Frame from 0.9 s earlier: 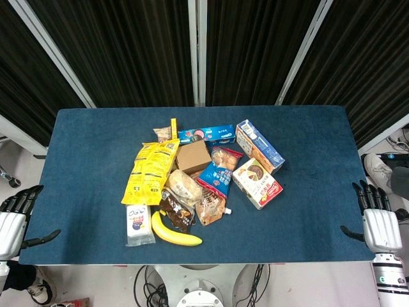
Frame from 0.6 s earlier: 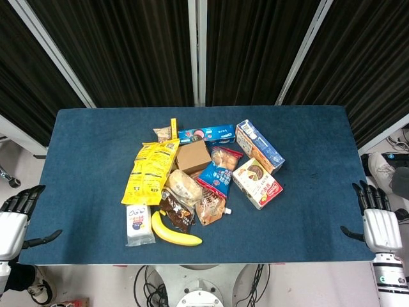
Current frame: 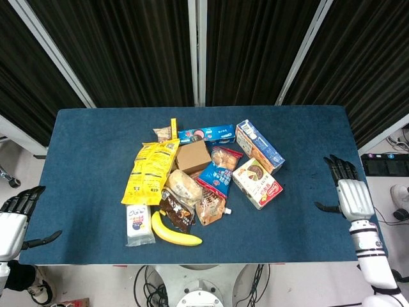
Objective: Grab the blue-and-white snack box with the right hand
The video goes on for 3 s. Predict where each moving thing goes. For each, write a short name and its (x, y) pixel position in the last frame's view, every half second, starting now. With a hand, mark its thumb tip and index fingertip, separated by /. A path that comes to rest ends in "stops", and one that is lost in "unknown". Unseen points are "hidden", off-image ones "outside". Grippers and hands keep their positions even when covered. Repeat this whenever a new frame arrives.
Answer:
blue-and-white snack box: (259, 147) (259, 147) (259, 147) (260, 147) (258, 142) (237, 139) (201, 171)
left robot hand: (61, 232)/(45, 187) (57, 234)/(40, 190) (54, 235)/(38, 190) (53, 234)/(38, 190) (53, 234)/(38, 190) (53, 233)/(38, 189) (51, 233)/(35, 189)
right robot hand: (316, 203)/(325, 158) (272, 171)/(284, 123) (254, 163)/(268, 127) (257, 160)/(268, 134) (258, 153)/(267, 132) (241, 152)/(244, 128) (214, 179)/(204, 159)

